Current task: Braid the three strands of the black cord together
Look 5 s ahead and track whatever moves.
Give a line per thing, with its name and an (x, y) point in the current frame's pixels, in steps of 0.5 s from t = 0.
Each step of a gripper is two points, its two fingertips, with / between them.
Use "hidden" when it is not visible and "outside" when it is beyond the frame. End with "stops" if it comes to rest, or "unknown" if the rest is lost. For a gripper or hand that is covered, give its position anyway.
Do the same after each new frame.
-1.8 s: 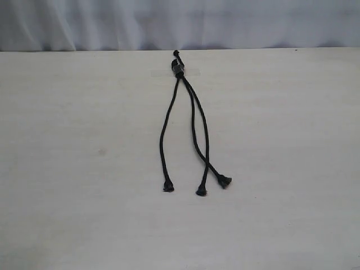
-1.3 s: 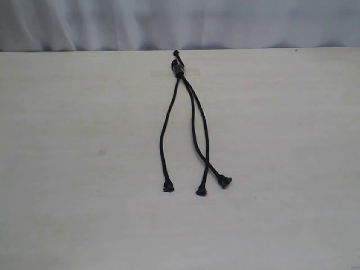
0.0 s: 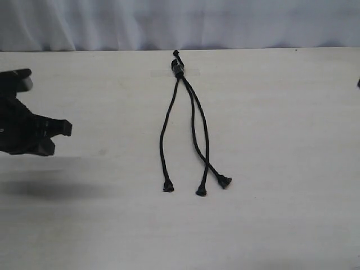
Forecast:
black three-strand cord: (188, 129) (188, 129) (188, 129) (183, 128) (177, 127) (176, 128) (177, 123) (184, 125) (192, 128) stops
robot's left gripper: (50, 150)/(50, 150) (95, 163)/(95, 163) (108, 147)/(108, 147) (30, 113)/(31, 113) (24, 114)/(24, 114) (24, 130)/(24, 130) (25, 137)/(25, 137) (40, 153)/(40, 153) (96, 151)/(98, 152) (183, 146)/(203, 160) (191, 164)/(213, 179)
robot's right gripper: outside (279, 187)/(281, 187) (187, 154)/(201, 149) (197, 152)/(200, 150) (127, 140)/(137, 140) (151, 149)/(175, 142) (183, 135)/(185, 134) (229, 160)/(231, 159) (250, 133)/(272, 134) (300, 161)/(325, 169) (303, 155)/(328, 162)

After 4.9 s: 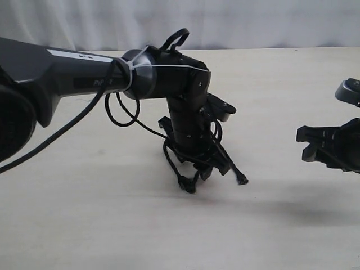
black three-strand cord: (193, 129) (190, 126) (188, 122) (186, 119) (188, 123) (189, 125) (190, 125) (193, 124) (192, 124) (188, 126) (179, 129)
robot's left gripper: (188, 162)/(210, 177) (190, 163)/(191, 163) (172, 110)/(173, 110) (142, 125)/(143, 125) (153, 153)/(171, 159) (78, 95)/(104, 107) (44, 109)/(72, 116) (64, 126)/(75, 127) (68, 145)/(68, 145) (94, 132)/(94, 132) (120, 146)/(120, 146)
robot's right gripper: (303, 155)/(328, 163) (304, 151)/(328, 159) (302, 135)/(326, 144) (302, 135)/(326, 142) (289, 135)/(319, 142) (200, 143)/(228, 135) (183, 185)/(208, 170) (219, 169)/(221, 168) (246, 143)/(248, 142) (215, 168)/(217, 168) (194, 180)/(196, 180)

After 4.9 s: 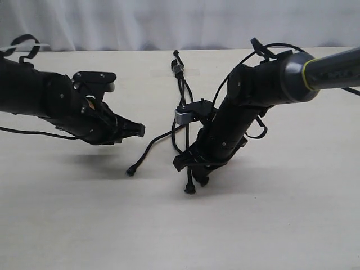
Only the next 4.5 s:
robot's left gripper: (118, 139)/(118, 139) (135, 162)/(135, 162) (139, 172)/(139, 172) (64, 154)/(64, 154) outside outside outside outside stops
robot's right gripper: (194, 180)/(196, 180) (194, 180)/(195, 180) (193, 179)/(195, 179) (216, 164)/(233, 161) (328, 181)/(331, 181) outside outside outside outside outside

